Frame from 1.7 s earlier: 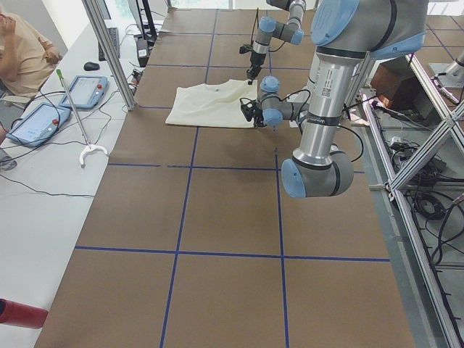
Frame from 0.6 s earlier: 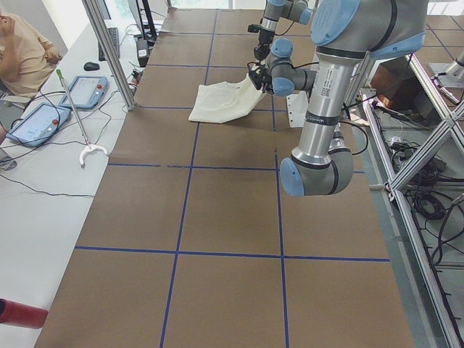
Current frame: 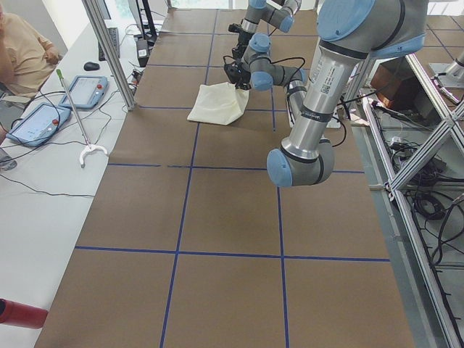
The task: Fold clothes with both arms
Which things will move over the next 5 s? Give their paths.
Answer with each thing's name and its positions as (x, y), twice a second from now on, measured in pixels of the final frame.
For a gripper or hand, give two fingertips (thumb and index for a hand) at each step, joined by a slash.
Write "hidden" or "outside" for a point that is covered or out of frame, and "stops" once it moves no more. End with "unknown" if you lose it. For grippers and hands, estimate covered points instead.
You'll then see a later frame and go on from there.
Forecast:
cream cloth garment: (218, 102) (216, 102) (214, 102) (211, 101) (208, 99) stops
human hand on the left: (0, 17)/(1, 13) outside outside outside outside (12, 32)/(17, 30) outside outside outside outside outside
robot's left gripper: (237, 88)/(236, 87) (217, 95)/(216, 94) (202, 101)/(202, 100) (186, 105)/(185, 100) (184, 110)/(183, 100) (185, 112)/(184, 103) (183, 112)/(182, 104) (183, 114)/(183, 106) (183, 112)/(183, 104) (184, 112)/(184, 105) (184, 108)/(184, 107)
robot's right gripper: (235, 68)/(236, 68) (222, 71)/(223, 71) (211, 77)/(212, 77) (202, 82)/(202, 82) (198, 79)/(199, 79) (193, 78)/(194, 77) stops

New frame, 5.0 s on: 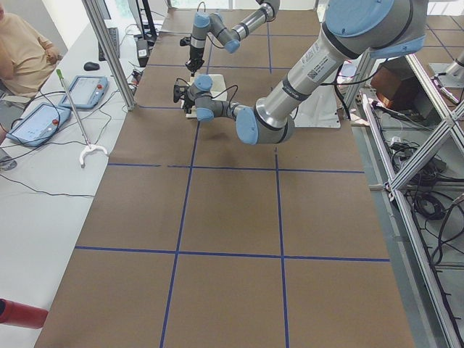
cream cloth garment: (206, 96) (204, 97) (203, 97) (201, 98) (198, 99) (196, 101) stops
robot's left gripper: (184, 108)/(184, 108) (184, 106)/(184, 105) (185, 109)/(185, 108) (184, 112)/(184, 111) (182, 116)/(182, 115) (178, 123)/(178, 120) (170, 132)/(170, 122) (166, 145)/(168, 134) (161, 169)/(168, 159) (159, 199)/(171, 181) (172, 210)/(183, 188)
robot's right gripper: (192, 77)/(193, 77) (190, 75)/(191, 74) (186, 77)/(187, 77) (185, 79)/(185, 79) (178, 79)/(184, 76) (176, 78)/(186, 73) (178, 68)/(187, 64) (185, 43)/(191, 39) (197, 21)/(200, 18) (209, 12)/(210, 7) (222, 6)/(222, 1)

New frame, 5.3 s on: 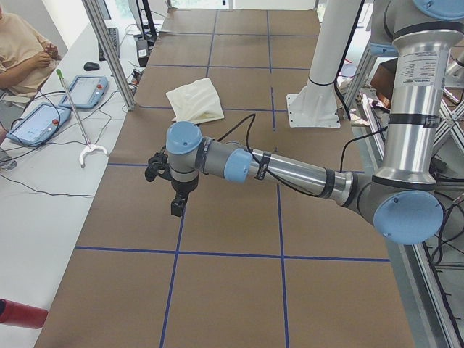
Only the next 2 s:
robot's left gripper: (180, 213)/(190, 191) (191, 223)/(199, 200) (191, 223)/(200, 199) stops

